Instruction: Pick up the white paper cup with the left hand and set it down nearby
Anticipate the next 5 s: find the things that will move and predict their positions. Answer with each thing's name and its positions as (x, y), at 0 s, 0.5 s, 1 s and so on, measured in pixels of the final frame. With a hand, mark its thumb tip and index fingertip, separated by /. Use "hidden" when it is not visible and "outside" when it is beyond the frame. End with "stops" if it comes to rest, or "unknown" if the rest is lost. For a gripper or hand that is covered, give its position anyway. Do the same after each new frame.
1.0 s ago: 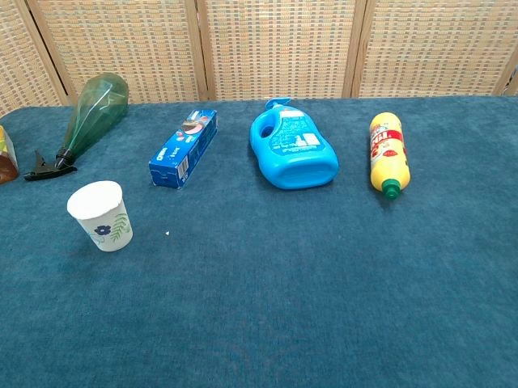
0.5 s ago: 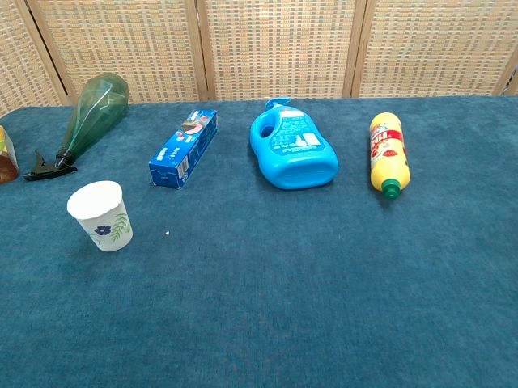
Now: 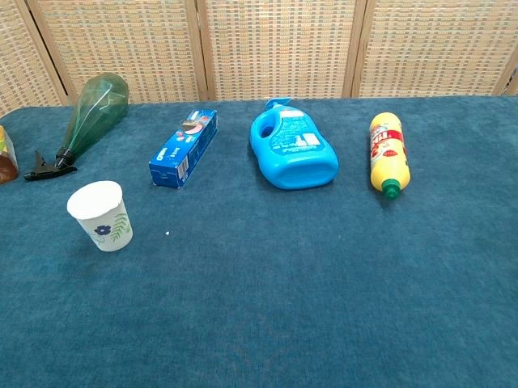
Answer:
white floral paper cup: (102, 217) (102, 217) (102, 216) (109, 212) (133, 199) (165, 207) (162, 226) (153, 233) (152, 234) stops
left robot hand: outside (36, 227)/(79, 132) (88, 231)/(125, 164) (106, 227)/(131, 188) (130, 208)/(145, 172) (161, 216)/(173, 182) (158, 241)/(176, 200) (136, 246)/(161, 194) (135, 248)/(171, 196) (157, 259)/(188, 209) (169, 256)/(191, 223)

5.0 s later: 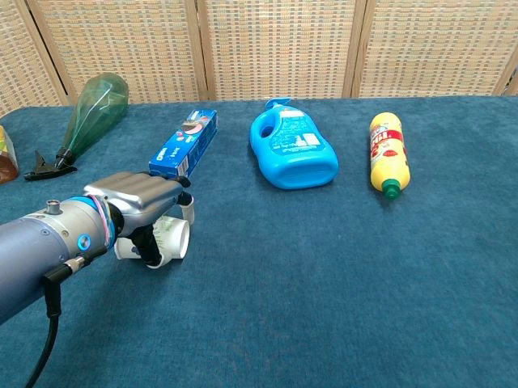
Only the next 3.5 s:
white floral paper cup: (151, 237) (156, 226) (173, 208) (175, 232) (151, 236) stops
left robot hand: (169, 256)/(191, 223) (176, 239)/(193, 207) (190, 210)/(201, 175) (184, 237)/(195, 198) (149, 242)/(167, 193) (121, 199)/(132, 111) (57, 195)/(76, 91) outside

